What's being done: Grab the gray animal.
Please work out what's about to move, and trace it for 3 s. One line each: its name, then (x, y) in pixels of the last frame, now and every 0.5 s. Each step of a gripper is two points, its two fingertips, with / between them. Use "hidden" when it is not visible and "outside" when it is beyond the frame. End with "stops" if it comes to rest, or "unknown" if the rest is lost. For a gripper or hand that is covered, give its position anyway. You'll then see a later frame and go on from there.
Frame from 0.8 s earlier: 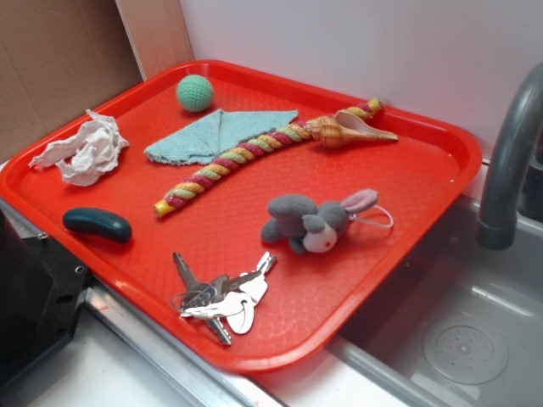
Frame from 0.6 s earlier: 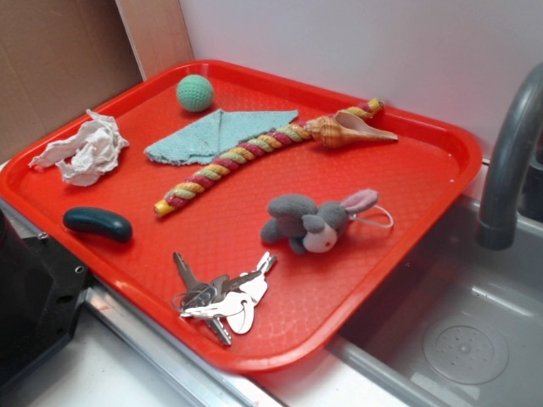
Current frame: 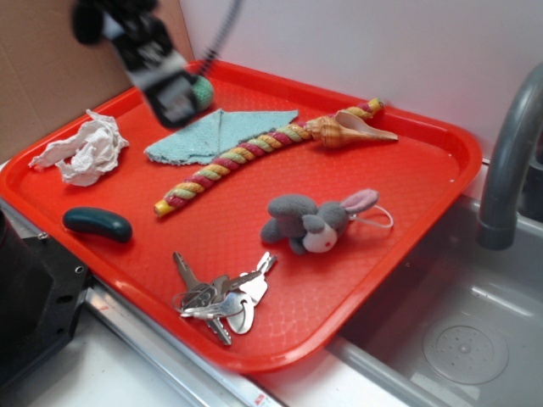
gray plush rabbit: (311, 223) (308, 221) (296, 211) (259, 180) (122, 66) (82, 9) (135, 19)
robot's right gripper: (168, 91)/(193, 130) (279, 177)/(276, 234) (317, 229)/(320, 278) (261, 182)/(270, 209) (99, 67)/(125, 75) (69, 29)/(107, 31) (157, 41)/(185, 54)

